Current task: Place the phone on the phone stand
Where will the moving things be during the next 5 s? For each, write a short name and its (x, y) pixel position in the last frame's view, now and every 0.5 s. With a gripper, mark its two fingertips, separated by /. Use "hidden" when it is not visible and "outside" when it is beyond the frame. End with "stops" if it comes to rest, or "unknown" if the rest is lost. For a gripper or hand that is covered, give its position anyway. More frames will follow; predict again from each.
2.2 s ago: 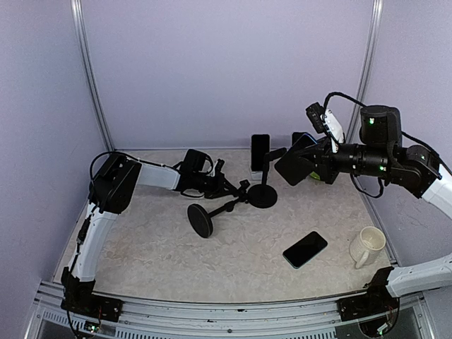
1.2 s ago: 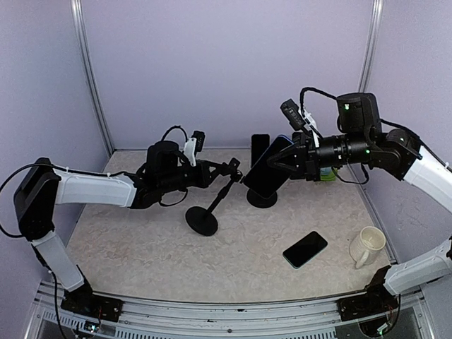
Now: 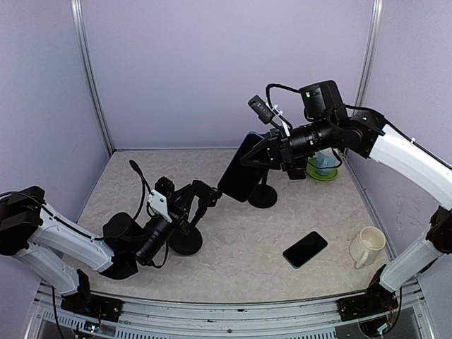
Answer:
black phone with blue edge: (243, 167) (240, 171) (230, 170) (217, 170) (206, 176) (199, 183) (220, 186) (228, 186) (232, 186) stops
black clamp phone stand with round base: (194, 224) (193, 230) (191, 231) (188, 232) (186, 234) stops
left gripper: (194, 183)/(198, 186) (187, 188)/(192, 191) (183, 193)/(189, 195) (165, 193)/(176, 196) (140, 191)/(156, 193) (118, 188)/(136, 190) (143, 206)/(156, 213) (161, 213)/(170, 220) (172, 213)/(175, 218) stops
right gripper: (240, 162)/(243, 157) (237, 166)/(240, 161) (226, 165)/(229, 160) (212, 165)/(215, 161) (199, 172)/(203, 168) (192, 179)/(195, 174) (214, 182)/(217, 178) (223, 183)/(226, 179) (227, 183)/(230, 179) stops

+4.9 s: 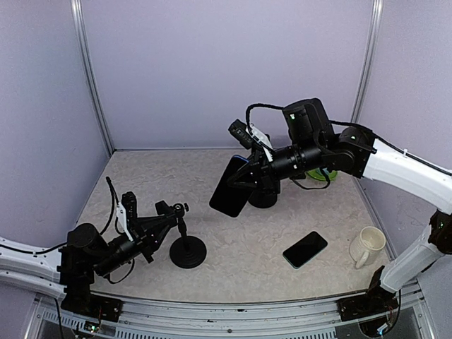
black phone with blue edge: (232, 186) (231, 184) (232, 176) (238, 166) (245, 160) (253, 154) (261, 144) (265, 135) (247, 162) (235, 187) (235, 188)
black clamp phone stand with round base: (184, 235) (183, 235) (185, 228) (193, 215) (209, 214) (224, 214) (232, 213) stops
left gripper: (174, 215)/(177, 220) (174, 216)/(177, 221) (178, 206)/(182, 211) (192, 186)/(199, 191) (209, 185)/(219, 190) (227, 185)/(238, 190) (228, 183)/(250, 193) (205, 172)/(241, 189) (177, 148)/(203, 162) (204, 167)/(224, 191) (220, 190)/(231, 209)
right gripper: (227, 183)/(230, 179) (226, 180)/(229, 176) (227, 173)/(230, 168) (233, 162)/(235, 158) (241, 156)/(243, 152) (249, 150)/(251, 146) (257, 141)/(260, 136) (262, 131)/(265, 126) (242, 159)/(244, 155) (230, 186)/(233, 181) (229, 187)/(232, 181)

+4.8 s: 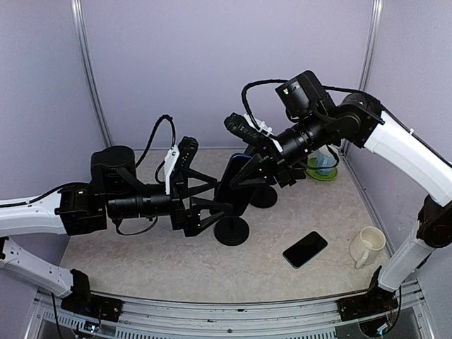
black phone with blue edge: (236, 186) (235, 191) (227, 200) (224, 199) (227, 192) (229, 189) (232, 184) (242, 168) (250, 158) (253, 160) (256, 164)
left gripper: (216, 182)/(232, 208) (224, 200)/(231, 210) (219, 215)/(222, 220) (217, 214)/(220, 219) (223, 207)/(226, 211) (225, 205)/(228, 209) (206, 181)/(214, 195) (197, 176)/(210, 193) (204, 179)/(214, 197) (214, 179)/(217, 196) (222, 182)/(220, 198)
right gripper: (230, 185)/(233, 180) (228, 189)/(231, 183) (222, 185)/(219, 170) (221, 181)/(218, 163) (220, 181)/(221, 165) (218, 178)/(221, 170) (221, 172)/(224, 167) (232, 156)/(235, 152) (242, 146)/(244, 143) (244, 148)/(247, 145) (246, 153)/(249, 149)

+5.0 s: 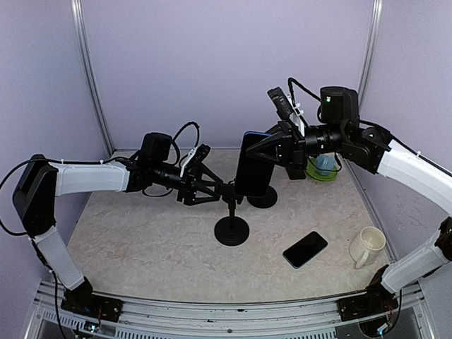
black phone with blue edge: (256, 164) (253, 167) (246, 173) (235, 181) (227, 189) (229, 200) (230, 202) (230, 200) stops
black clamp phone stand with round base: (231, 213) (230, 214) (231, 215) (232, 217) (232, 220) (232, 223) (232, 223) (232, 222) (231, 221) (229, 221) (228, 220)
left gripper: (222, 182)/(220, 198) (223, 185)/(221, 196) (224, 188)/(222, 196) (225, 189)/(222, 199) (224, 190)/(222, 201) (224, 192)/(222, 202) (223, 192)/(221, 202) (222, 192)/(220, 201) (221, 191)/(219, 200) (218, 191)/(217, 199) (216, 190)/(214, 199)
right gripper: (246, 153)/(249, 149) (243, 156)/(246, 153) (238, 162)/(240, 158) (228, 172)/(229, 168) (219, 182)/(221, 178) (220, 194)/(221, 189) (221, 196)/(222, 191) (221, 194)/(222, 190) stops

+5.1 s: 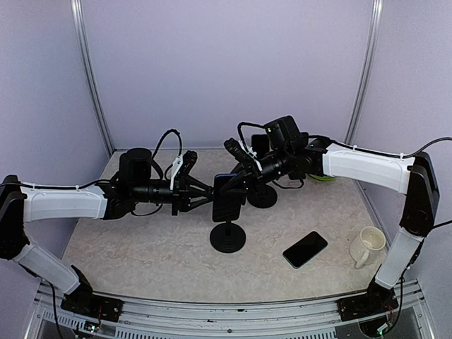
left gripper: (215, 190)/(214, 198) (213, 190)/(211, 198) (213, 190)/(212, 198) (216, 190)/(215, 198) (217, 191)/(216, 198) (218, 191)/(216, 198) (218, 191)/(218, 202) (214, 188)/(218, 207) (210, 182)/(214, 205) (214, 181)/(218, 198) (218, 179)/(223, 191)
right gripper: (220, 191)/(220, 187) (219, 187)/(220, 183) (219, 187)/(220, 183) (220, 187)/(222, 183) (221, 187)/(222, 182) (221, 186)/(222, 182) (222, 188)/(223, 184) (222, 188)/(223, 183) (226, 187)/(227, 181) (242, 190)/(244, 178) (258, 192)/(261, 175)

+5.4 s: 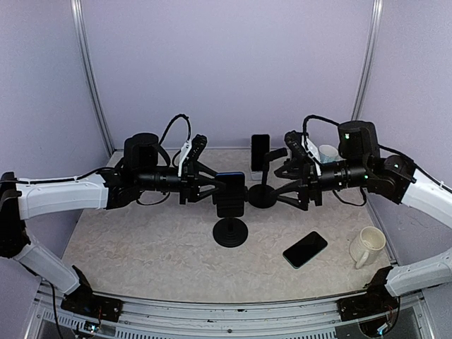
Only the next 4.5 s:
black phone with blue edge: (230, 195) (232, 196) (227, 188) (219, 172) (215, 157) (211, 143) (208, 142) stops
black clamp phone stand with round base: (230, 215) (230, 216) (227, 212) (220, 197) (216, 180) (212, 165) stops
left gripper: (222, 177)/(226, 186) (225, 180)/(229, 184) (221, 171)/(224, 175) (213, 156)/(216, 160) (210, 142)/(213, 146) (207, 129)/(209, 133) (204, 129)/(206, 133) (205, 121)/(207, 126) (201, 109)/(204, 122) (182, 99)/(192, 113)
right gripper: (270, 194)/(275, 172) (284, 198)/(292, 177) (287, 199)/(296, 179) (288, 199)/(298, 179) (289, 201)/(298, 181) (288, 203)/(298, 183) (285, 204)/(295, 185) (285, 203)/(295, 184) (285, 202)/(296, 183) (288, 193)/(302, 177)

